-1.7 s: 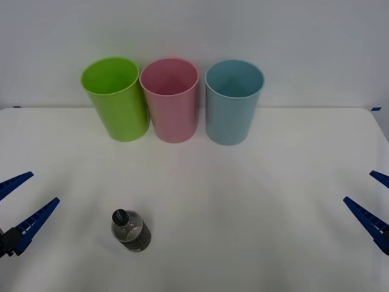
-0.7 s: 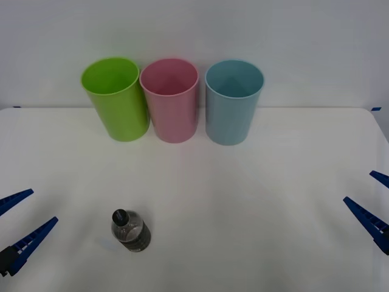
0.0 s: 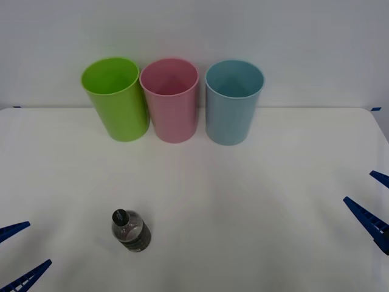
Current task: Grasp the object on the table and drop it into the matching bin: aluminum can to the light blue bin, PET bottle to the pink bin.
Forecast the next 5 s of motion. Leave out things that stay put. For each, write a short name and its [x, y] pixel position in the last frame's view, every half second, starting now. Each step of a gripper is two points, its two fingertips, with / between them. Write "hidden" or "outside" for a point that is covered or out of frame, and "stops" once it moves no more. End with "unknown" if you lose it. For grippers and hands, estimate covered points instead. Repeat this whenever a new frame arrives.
clear plastic bottle with black cap: [131, 231] [131, 231] [131, 231] [131, 231] [131, 231] [131, 231] [131, 231] [131, 230] [128, 228] [117, 222] [93, 212]
robot's left gripper: [48, 261]/[28, 226] [60, 285]/[42, 244] [78, 280]/[62, 241] [97, 268]/[82, 231] [119, 259]/[102, 224] [133, 252]/[116, 217] [142, 245]/[125, 211] [151, 241]/[134, 208] [147, 233]/[137, 213] [139, 223]/[135, 215] [106, 208]/[100, 202]

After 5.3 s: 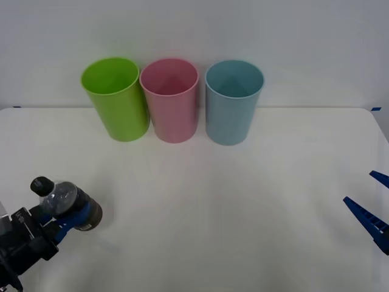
clear plastic bottle with black cap: [70, 205] [67, 167] [88, 123] [110, 79] [129, 49] [146, 31] [153, 27] [168, 87] hidden hidden [174, 114]
robot's left gripper: [87, 198]/[81, 191] [86, 160]/[81, 154] [101, 111]/[94, 107] [123, 66]/[115, 64] [149, 40]/[141, 38] [160, 27]/[152, 26] [167, 25]/[159, 24] [180, 30]/[154, 24] [184, 31]/[154, 25] [174, 37]/[146, 32] [144, 54]/[117, 47]

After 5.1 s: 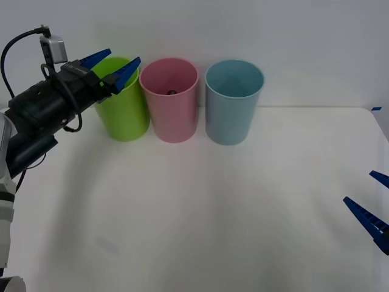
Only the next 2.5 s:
robot's left gripper: [135, 62]/[108, 54] [99, 104]/[74, 91] [67, 154]/[41, 132] [38, 198]/[15, 168] [33, 223]/[9, 192] [33, 234]/[9, 204]

